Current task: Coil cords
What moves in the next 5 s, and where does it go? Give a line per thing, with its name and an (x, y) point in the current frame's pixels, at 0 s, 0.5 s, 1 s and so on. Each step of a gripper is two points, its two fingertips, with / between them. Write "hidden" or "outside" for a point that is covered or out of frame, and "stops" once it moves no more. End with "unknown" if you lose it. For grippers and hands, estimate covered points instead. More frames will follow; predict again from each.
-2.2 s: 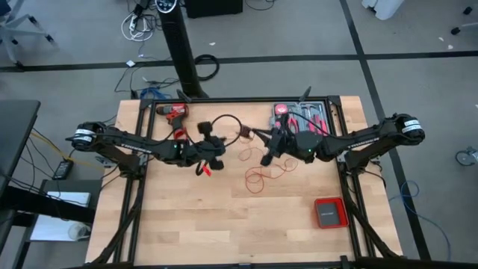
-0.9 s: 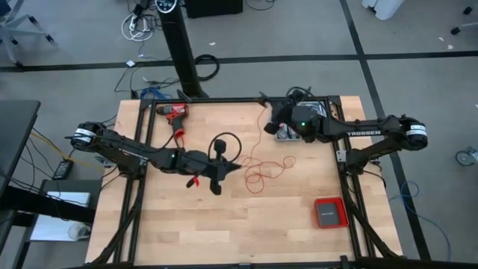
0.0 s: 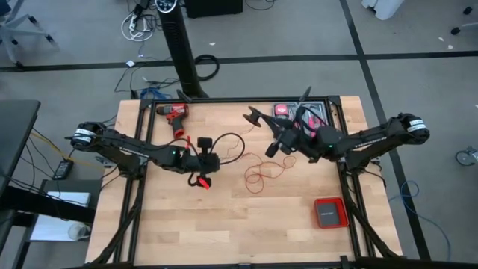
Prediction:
black wire spool: (253, 117) (259, 146) (268, 152) (260, 144) (257, 145) (256, 148) (256, 148) (257, 148) (256, 150) (251, 155) (249, 156)
robot's left gripper: (218, 160)/(218, 160) (214, 150)/(214, 150) (226, 147)/(228, 155) (246, 135)/(248, 144) (252, 149)/(252, 158) (252, 145)/(253, 154) (252, 147)/(252, 154) (250, 148)/(251, 152) stops
robot's right gripper: (263, 116)/(263, 116) (267, 143)/(267, 143) (273, 149)/(273, 149) (266, 142)/(266, 142) (264, 143)/(264, 143) (263, 142)/(263, 142) (262, 144)/(262, 144) (263, 144)/(263, 144) (263, 146)/(263, 146) (255, 151)/(255, 151) (254, 151)/(254, 151)

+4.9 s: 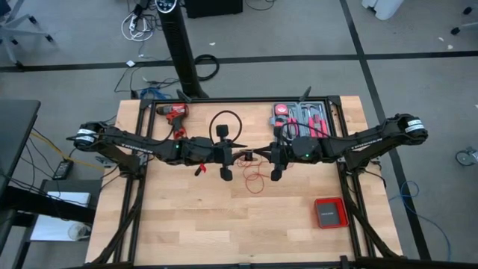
black wire spool: (249, 156) (249, 155) (251, 149) (252, 144) (252, 142) (250, 141) (248, 139) (247, 136) (247, 135) stops
robot's left gripper: (247, 146)/(247, 151) (247, 149)/(247, 149) (247, 147)/(247, 147) (249, 140)/(249, 140) (249, 138)/(249, 138) (246, 138)/(246, 138) (243, 136)/(243, 136) (241, 133)/(241, 133) (241, 132)/(241, 132) (241, 132)/(241, 132) (244, 129)/(244, 129)
robot's right gripper: (254, 151)/(254, 151) (253, 152)/(253, 150) (267, 145)/(267, 140) (256, 151)/(257, 147) (251, 159)/(251, 155) (252, 159)/(252, 155) (256, 153)/(255, 150) (254, 153)/(254, 149) (254, 150)/(254, 147) (254, 152)/(254, 148) (250, 151)/(250, 148)

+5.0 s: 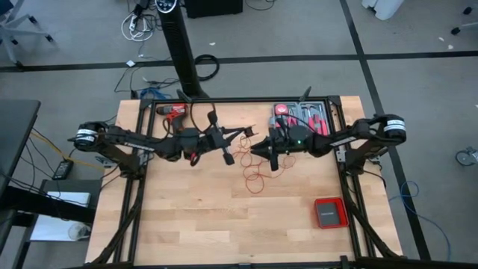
black wire spool: (249, 132) (249, 127) (249, 125) (248, 122) stops
robot's left gripper: (244, 129)/(244, 129) (245, 124)/(245, 124) (245, 122)/(245, 122) (244, 121)/(244, 121) (243, 117)/(243, 117) stops
robot's right gripper: (250, 151)/(250, 148) (252, 139)/(252, 136) (250, 140)/(250, 136) (249, 149)/(249, 145) (250, 149)/(250, 145) (247, 145)/(248, 141) (247, 140)/(248, 136) (246, 142)/(249, 138) (249, 135)/(251, 132) (243, 138)/(245, 133) (242, 140)/(244, 133)

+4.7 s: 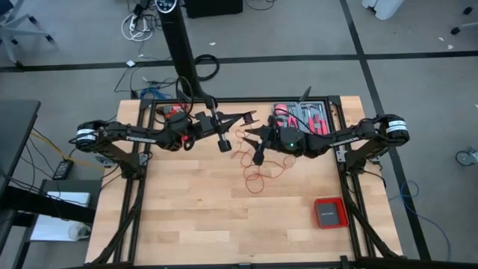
black wire spool: (248, 119) (248, 119) (247, 119) (247, 123) (246, 114) (243, 108) (249, 130) (245, 131) (241, 128) (239, 125) (239, 120)
robot's left gripper: (242, 115)/(242, 115) (242, 116)/(242, 116) (241, 116)/(241, 116) (241, 119)/(241, 119) (240, 112)/(240, 112) (236, 103)/(236, 103) (246, 127)/(246, 127) (243, 131)/(243, 131) (240, 128)/(240, 128) (237, 125)/(237, 125) (236, 118)/(236, 118)
robot's right gripper: (242, 139)/(245, 132) (242, 138)/(244, 133) (242, 137)/(243, 133) (243, 132)/(244, 131) (245, 136)/(245, 136) (252, 144)/(252, 144) (274, 122)/(274, 122) (283, 122)/(283, 122) (279, 138)/(279, 138) (273, 152)/(273, 152) (252, 160)/(252, 160)

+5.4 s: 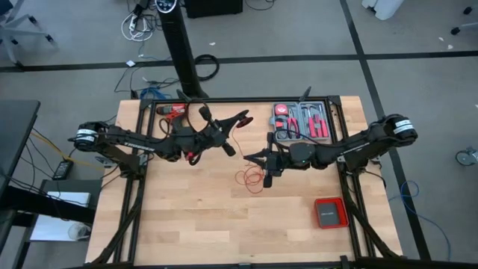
thin red cord: (254, 170) (256, 169) (258, 166) (259, 164) stops
robot's left gripper: (238, 118)/(238, 118) (240, 123)/(240, 123) (242, 127)/(242, 127) (239, 123)/(239, 123) (240, 118)/(240, 118) (241, 120)/(241, 120) (240, 121)/(240, 121) (241, 123)/(241, 123) (241, 123)/(241, 123) (238, 115)/(238, 115) (237, 114)/(237, 114)
robot's right gripper: (244, 158)/(244, 158) (249, 136)/(249, 136) (268, 119)/(268, 119) (261, 132)/(261, 132) (242, 140)/(242, 140) (241, 132)/(241, 132) (255, 128)/(256, 126) (256, 138)/(257, 133) (257, 141)/(259, 136) (254, 142)/(255, 137) (245, 145)/(246, 140)

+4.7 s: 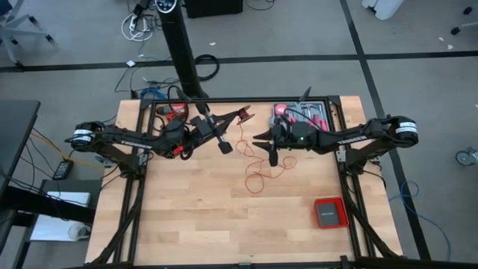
thin red cord: (259, 161) (259, 161) (259, 161) (261, 161) (264, 159) (267, 155) (265, 157) (260, 157) stops
robot's right gripper: (252, 143)/(253, 138) (242, 142)/(242, 136) (241, 144)/(242, 140) (242, 139)/(242, 139) (254, 121)/(254, 121) (267, 115)/(267, 115) (258, 128)/(258, 128) (247, 132)/(247, 132) (235, 133)/(235, 133) (239, 129)/(239, 129) (252, 118)/(252, 118)

